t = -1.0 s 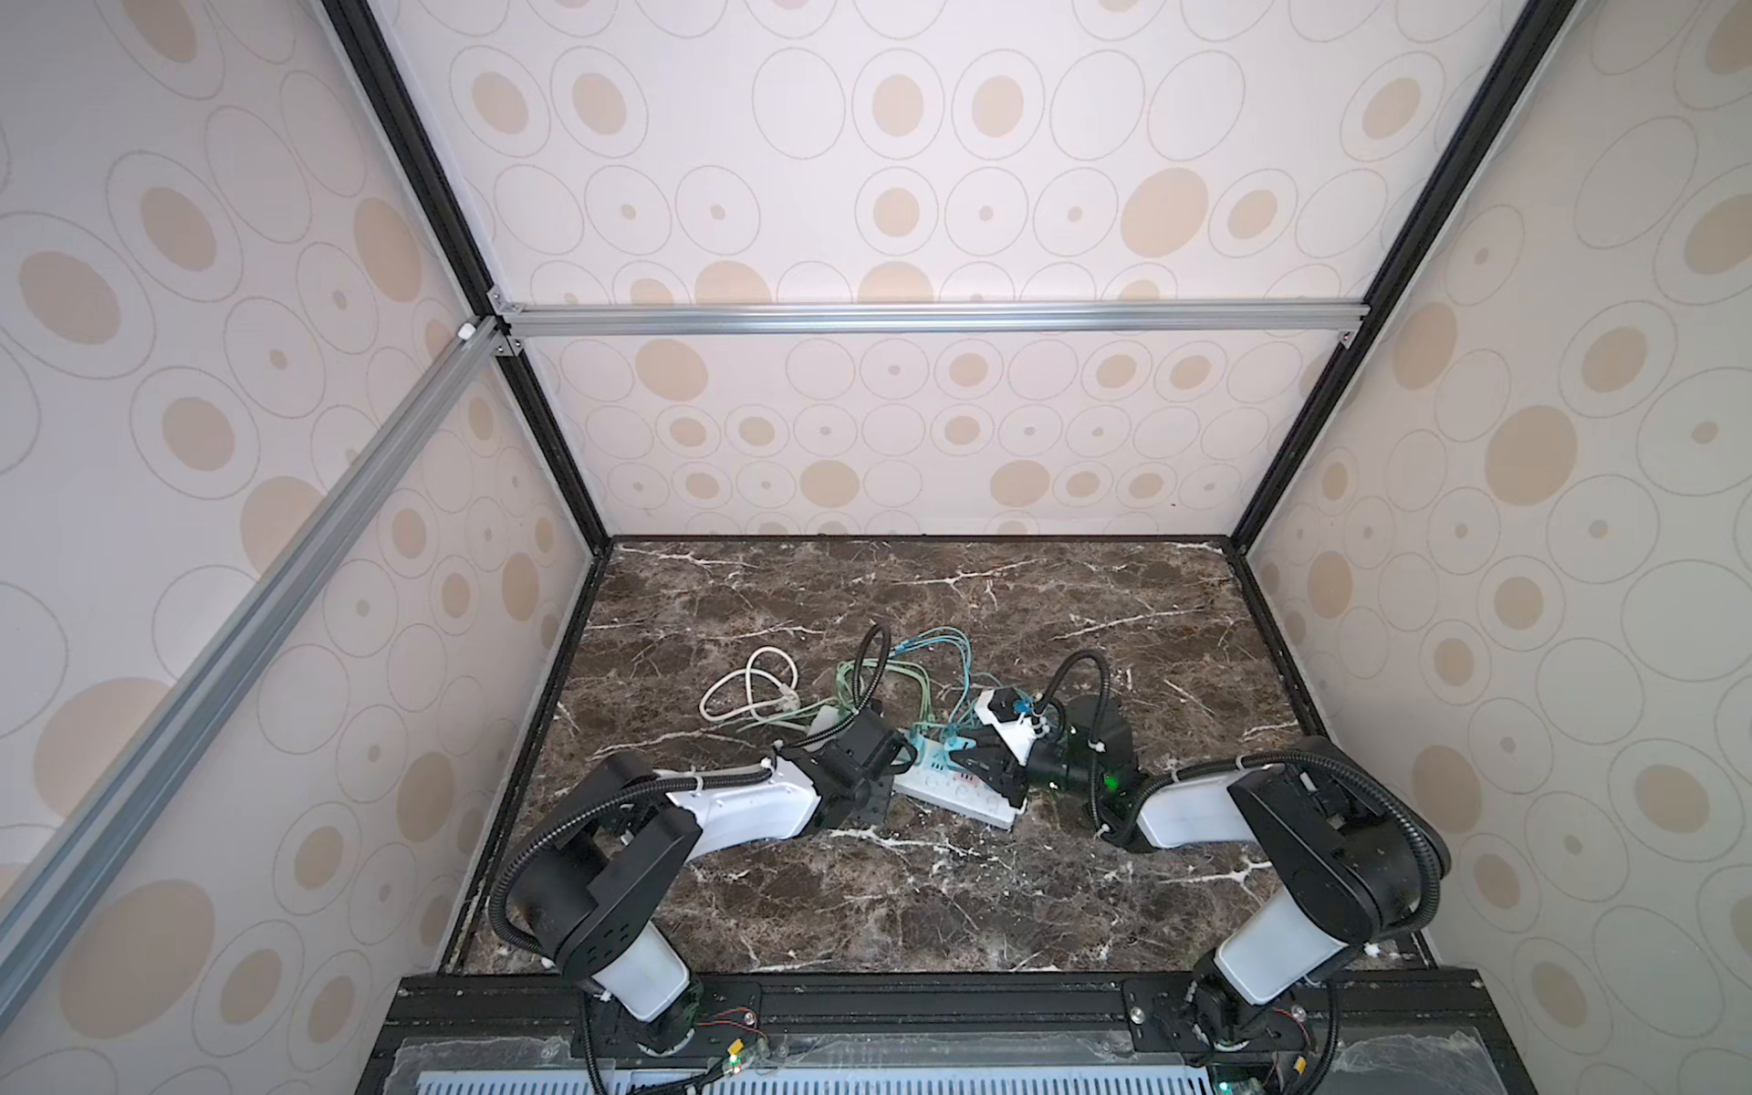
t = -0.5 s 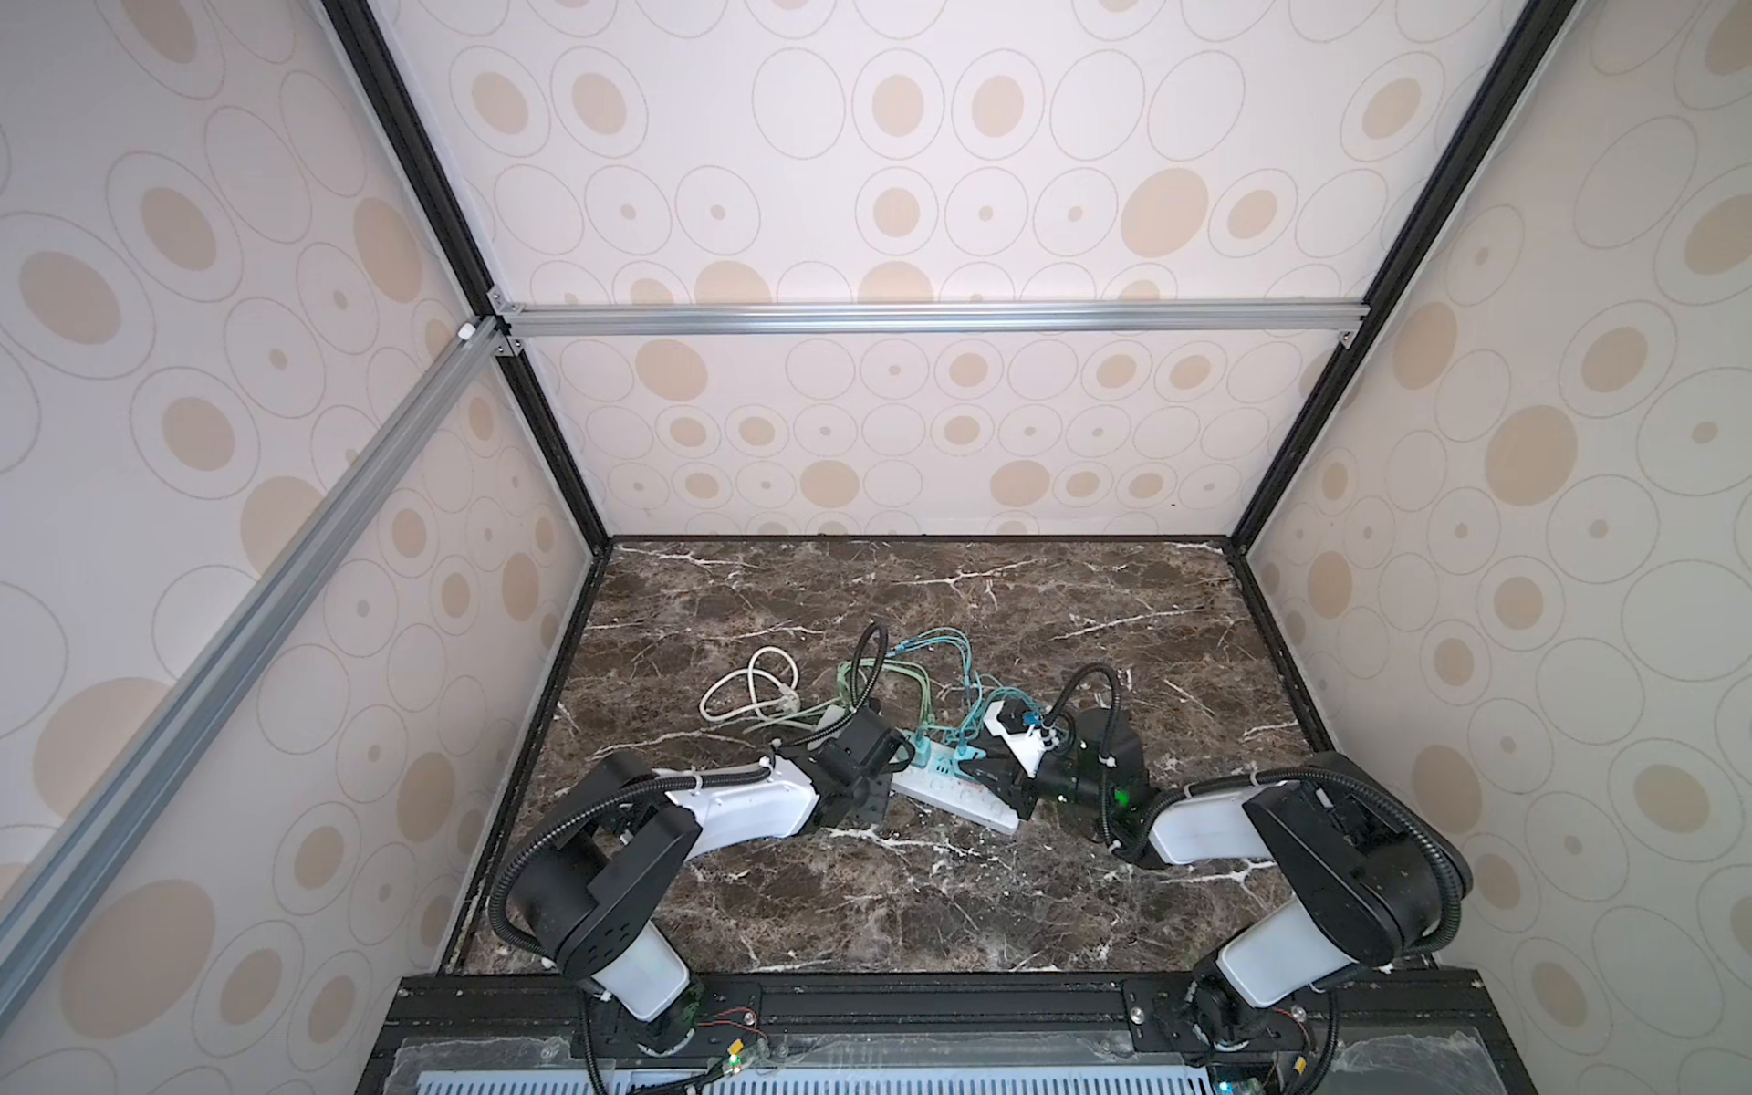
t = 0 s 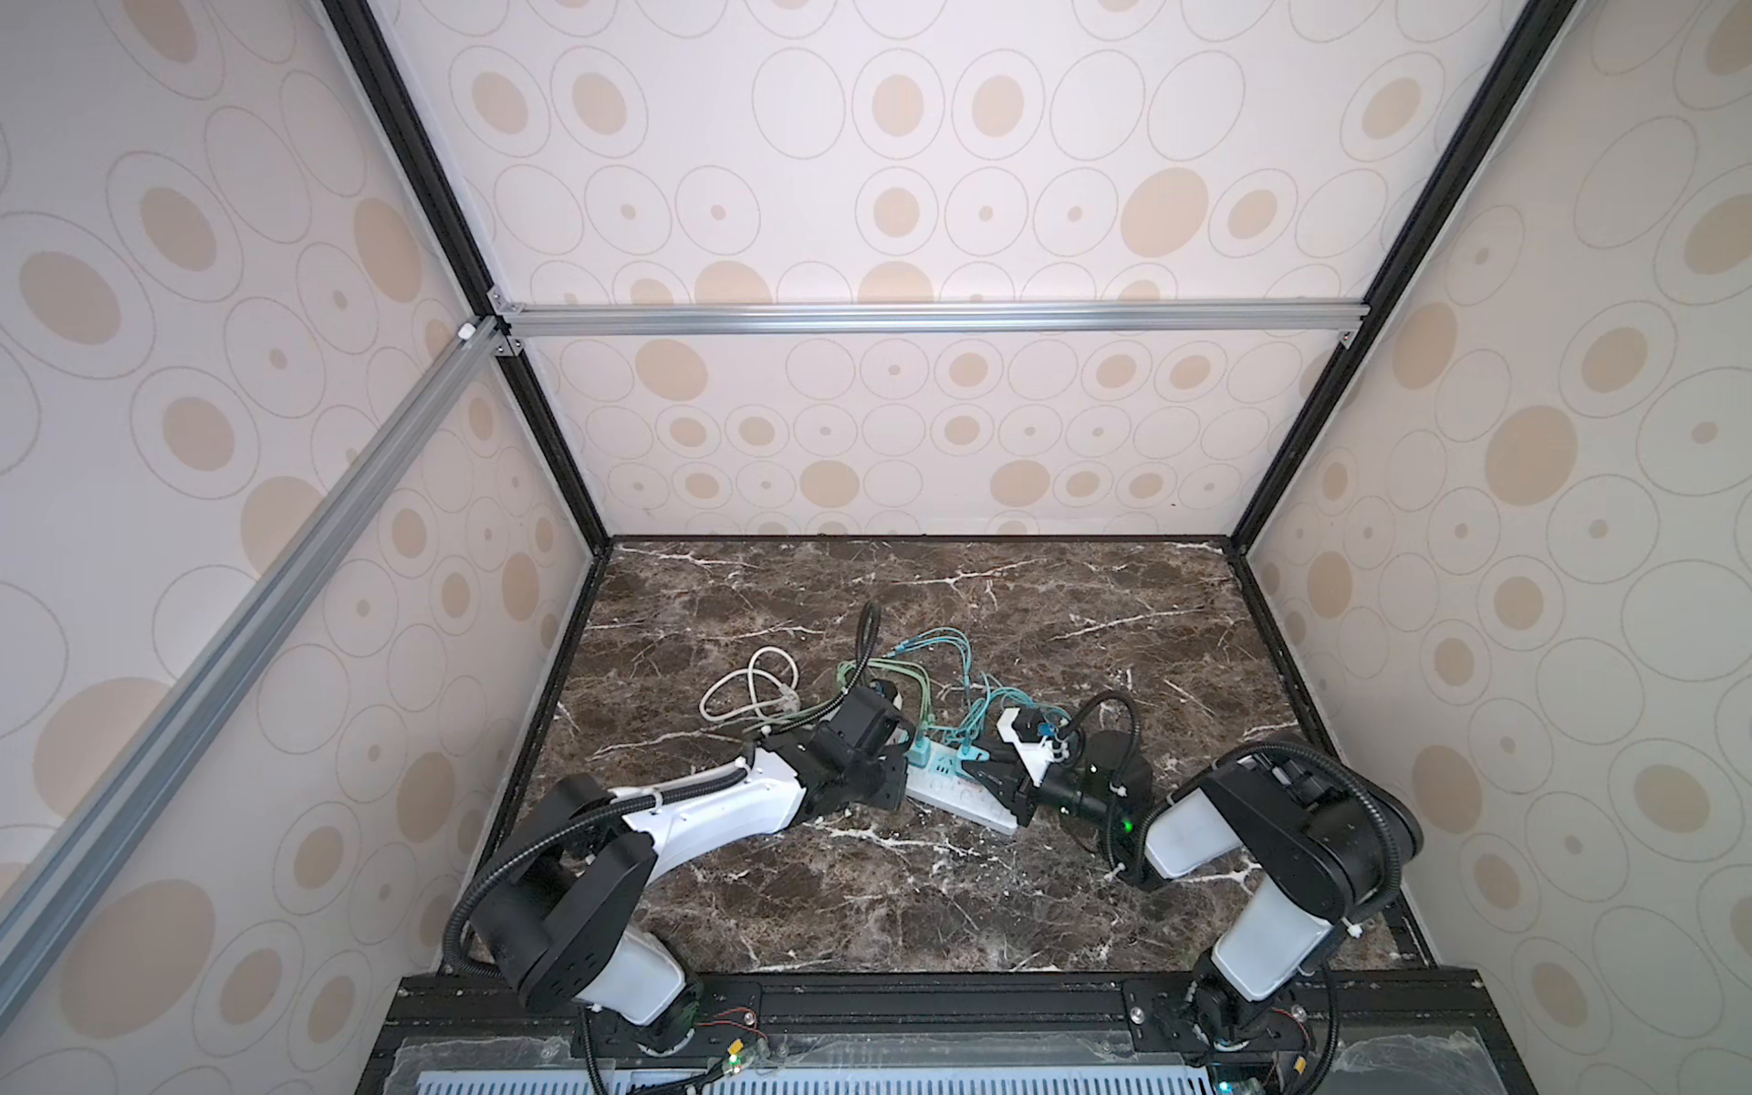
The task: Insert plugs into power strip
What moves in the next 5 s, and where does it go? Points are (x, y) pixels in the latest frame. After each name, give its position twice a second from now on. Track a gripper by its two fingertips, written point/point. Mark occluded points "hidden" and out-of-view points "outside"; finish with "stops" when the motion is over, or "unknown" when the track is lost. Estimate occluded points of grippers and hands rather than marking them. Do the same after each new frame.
left gripper: (901, 734)/(909, 756) (869, 721)/(875, 744) (837, 708)/(842, 732) (815, 693)/(817, 718) (807, 674)/(806, 699) (784, 672)/(783, 697) (738, 697)/(744, 721) stops
right gripper: (961, 769)/(977, 753) (958, 776)/(975, 759) (954, 782)/(973, 765) (953, 791)/(973, 774) (955, 805)/(976, 785) (988, 792)/(1006, 769) (1070, 739)/(1077, 712) (1105, 725)/(1108, 699) (1109, 739)/(1111, 714) (1106, 720)/(1111, 693) (1106, 723)/(1109, 698)

